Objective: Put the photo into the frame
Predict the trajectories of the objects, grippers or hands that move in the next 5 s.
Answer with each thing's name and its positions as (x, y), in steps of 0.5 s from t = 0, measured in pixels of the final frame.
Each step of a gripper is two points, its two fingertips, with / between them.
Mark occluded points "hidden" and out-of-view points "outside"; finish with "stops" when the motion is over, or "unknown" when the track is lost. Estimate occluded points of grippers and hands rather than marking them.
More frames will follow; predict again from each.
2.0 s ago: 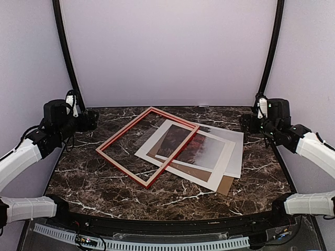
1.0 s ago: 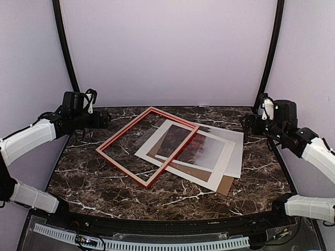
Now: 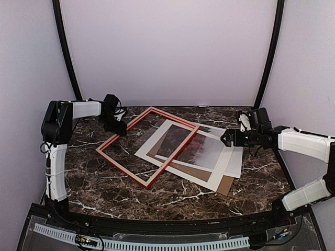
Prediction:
red wooden picture frame: (149, 143) (149, 140) (136, 149) (133, 150) (131, 151) (131, 151) (131, 151) (130, 150) (128, 150) (126, 149) (119, 146)
robot's left gripper: (117, 132)/(125, 134) (116, 138)/(119, 139) (99, 149)/(103, 149) (93, 154)/(100, 155) (93, 144)/(108, 145) (127, 140)/(143, 141) (151, 155)/(165, 159) (150, 156)/(160, 158) (150, 156)/(159, 157) (150, 158)/(158, 159) (136, 161)/(144, 161)
robot's right gripper: (221, 139)/(238, 139) (218, 144)/(235, 144) (220, 147)/(237, 147) (216, 139)/(234, 137) (217, 136)/(233, 133) (219, 137)/(231, 137) (221, 137)/(229, 137) (224, 138)/(226, 139) (223, 140)/(224, 140) (223, 141)/(225, 142) (224, 141)/(231, 142)

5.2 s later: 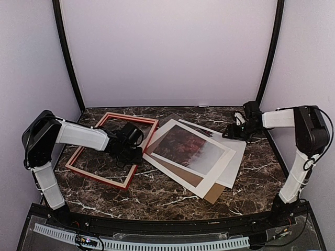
red wooden picture frame: (116, 144) (114, 143) (122, 149) (125, 150) (122, 148) (107, 142) (98, 139) (101, 140) (109, 143) (114, 147) (117, 145)
white mat board: (186, 153) (186, 153) (186, 153) (186, 153) (186, 153) (184, 153) (184, 153) (186, 153) (192, 154) (199, 157) (194, 163)
red forest photo: (202, 150) (202, 150) (202, 150) (202, 151) (201, 152) (200, 152) (199, 152) (200, 152) (202, 154) (206, 157) (201, 167)
brown backing board: (192, 156) (192, 156) (192, 156) (192, 156) (191, 156) (190, 156) (189, 156) (190, 156) (194, 157) (199, 159) (199, 163)
clear plastic sheet: (185, 145) (185, 145) (185, 145) (185, 145) (185, 145) (183, 146) (183, 146) (185, 147) (191, 148) (197, 151) (194, 157)
robot's left gripper: (133, 159)/(141, 159) (129, 154)/(147, 154) (147, 162)/(166, 164) (149, 161)/(167, 163) (142, 161)/(152, 162) (122, 154)/(129, 154) (110, 149)/(118, 148) (119, 152)/(126, 152) (136, 155)/(143, 155) (141, 156)/(148, 157) (145, 154)/(152, 154)
robot's right gripper: (223, 136)/(232, 137) (218, 130)/(229, 131) (218, 135)/(229, 136) (221, 138)/(232, 139) (222, 139)/(233, 140) (222, 140)/(233, 140) (222, 140)/(233, 140) (223, 141)/(234, 142) (225, 143)/(237, 144) (226, 144)/(239, 145) (220, 158)/(232, 160)

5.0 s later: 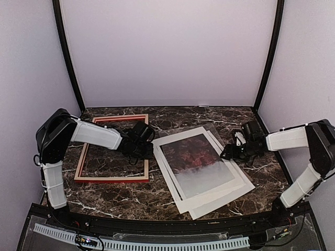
white mat board: (194, 163) (194, 164) (194, 166) (194, 166) (195, 166) (194, 167) (193, 168) (190, 170) stops
clear plastic sheet: (194, 157) (194, 159) (195, 161) (195, 160) (196, 160) (196, 159) (196, 158) (195, 158) (196, 156) (199, 151) (203, 145)
robot's left gripper: (145, 154)/(152, 154) (141, 156)/(150, 157) (137, 155)/(156, 157) (155, 154)/(172, 154) (160, 154)/(175, 154) (161, 154)/(175, 153) (161, 154)/(175, 153) (161, 154)/(175, 153) (161, 154)/(175, 152) (151, 149)/(169, 149) (135, 146)/(152, 147)
robot's right gripper: (221, 156)/(232, 158) (221, 161)/(235, 164) (219, 152)/(231, 154) (219, 149)/(228, 152) (220, 148)/(226, 151) (220, 147)/(225, 149) (219, 145)/(226, 147) (218, 144)/(222, 146) (217, 151)/(218, 152) (220, 139)/(220, 139) (224, 129)/(224, 129)

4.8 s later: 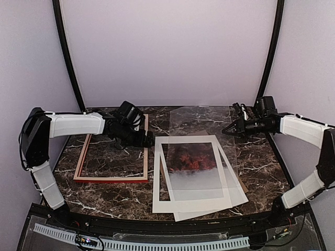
red wooden picture frame: (116, 145) (117, 146) (120, 149) (131, 152) (140, 156) (142, 157) (142, 158) (135, 161) (131, 162) stops
white mat board: (189, 170) (190, 170) (191, 170) (202, 164) (210, 160) stops
red forest photo: (199, 171) (199, 171) (200, 171) (208, 170) (214, 169) stops
brown backing board: (198, 165) (198, 165) (199, 165) (206, 164) (212, 163) stops
clear plastic sheet: (202, 146) (205, 143) (208, 141) (216, 136) (222, 130) (223, 119) (199, 107) (153, 132) (128, 150) (134, 158) (141, 156)
robot's left gripper: (136, 144)/(154, 144) (139, 155)/(153, 156) (149, 162)/(160, 163) (164, 165)/(173, 165) (174, 170)/(182, 172) (169, 175)/(182, 179) (138, 137)/(158, 140) (69, 117)/(89, 112) (75, 125)/(95, 123) (89, 144)/(105, 142) (95, 155)/(103, 155)
robot's right gripper: (223, 132)/(223, 132) (226, 127)/(226, 127) (228, 126)/(229, 126) (234, 123)/(234, 123) (243, 117)/(243, 117) (245, 106)/(245, 107) (216, 94)/(216, 94) (149, 109)/(149, 109) (149, 139)/(149, 139) (158, 143)/(158, 143) (162, 142)/(163, 142)

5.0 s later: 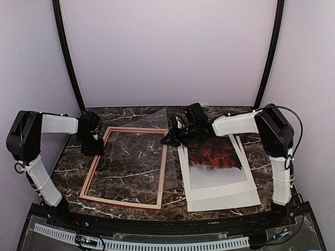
red wooden picture frame: (129, 163) (137, 159) (149, 160) (156, 160) stops
white mat board: (211, 160) (211, 160) (219, 159) (224, 159) stops
red forest photo: (215, 169) (215, 169) (223, 168) (229, 167) stops
brown backing board: (213, 163) (213, 163) (221, 163) (226, 162) stops
clear plastic sheet: (140, 157) (148, 147) (152, 144) (155, 138) (149, 128) (144, 140) (153, 156) (155, 157) (150, 149) (136, 134) (142, 143)
robot's left gripper: (95, 155)/(103, 154) (103, 155)/(107, 154) (116, 156)/(120, 154) (118, 157)/(125, 155) (100, 133)/(113, 129) (80, 127)/(95, 122) (83, 132)/(100, 128) (88, 135)/(104, 130) (91, 139)/(108, 134) (71, 134)/(87, 126) (71, 132)/(87, 124)
robot's right gripper: (162, 142)/(162, 142) (173, 133)/(173, 133) (174, 132)/(175, 132) (175, 120)/(175, 120) (165, 108)/(165, 109) (156, 114)/(156, 114) (177, 146)/(178, 146) (177, 145)/(177, 145) (171, 123)/(171, 124) (153, 113)/(153, 113) (162, 140)/(162, 140)

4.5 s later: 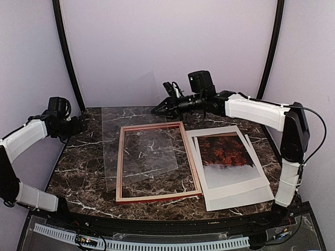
clear plastic sheet: (136, 134) (142, 143) (147, 152) (152, 158) (153, 158) stops
robot's left gripper: (71, 134)/(87, 126) (71, 132)/(87, 124) (85, 137)/(102, 130) (88, 137)/(104, 131) (89, 137)/(106, 131) (90, 138)/(107, 132) stops
robot's right gripper: (153, 113)/(153, 113) (162, 140)/(162, 140) (168, 143)/(168, 143) (173, 145)/(173, 146) (174, 145)/(174, 145) (175, 146)/(175, 146) stops

